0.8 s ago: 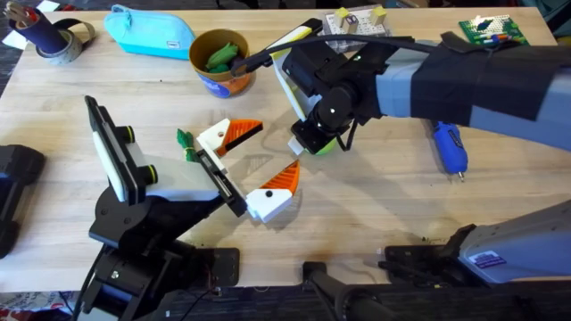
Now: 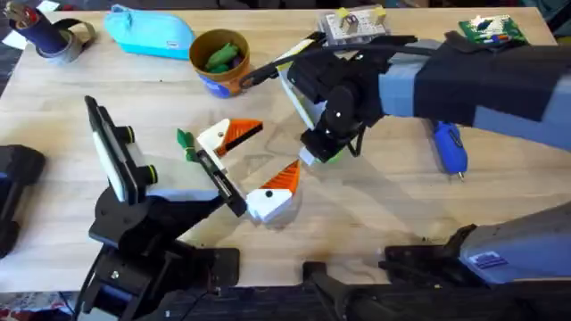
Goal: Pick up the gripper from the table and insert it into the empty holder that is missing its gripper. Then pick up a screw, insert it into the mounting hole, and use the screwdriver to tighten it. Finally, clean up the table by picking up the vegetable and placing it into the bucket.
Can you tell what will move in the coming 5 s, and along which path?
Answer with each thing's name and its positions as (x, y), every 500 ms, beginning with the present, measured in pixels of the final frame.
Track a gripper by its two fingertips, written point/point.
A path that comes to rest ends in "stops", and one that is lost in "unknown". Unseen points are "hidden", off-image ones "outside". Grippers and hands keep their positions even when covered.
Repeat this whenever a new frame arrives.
robot's right gripper: (315, 156)/(323, 149) (337, 135)/(347, 128) (336, 143)/(346, 137) (320, 151)/(329, 144) (317, 158)/(326, 151) (317, 158)/(326, 151) (316, 159)/(323, 151) (319, 157)/(319, 157) (322, 149)/(322, 149) (319, 94)/(319, 94) (256, 92)/(256, 92)

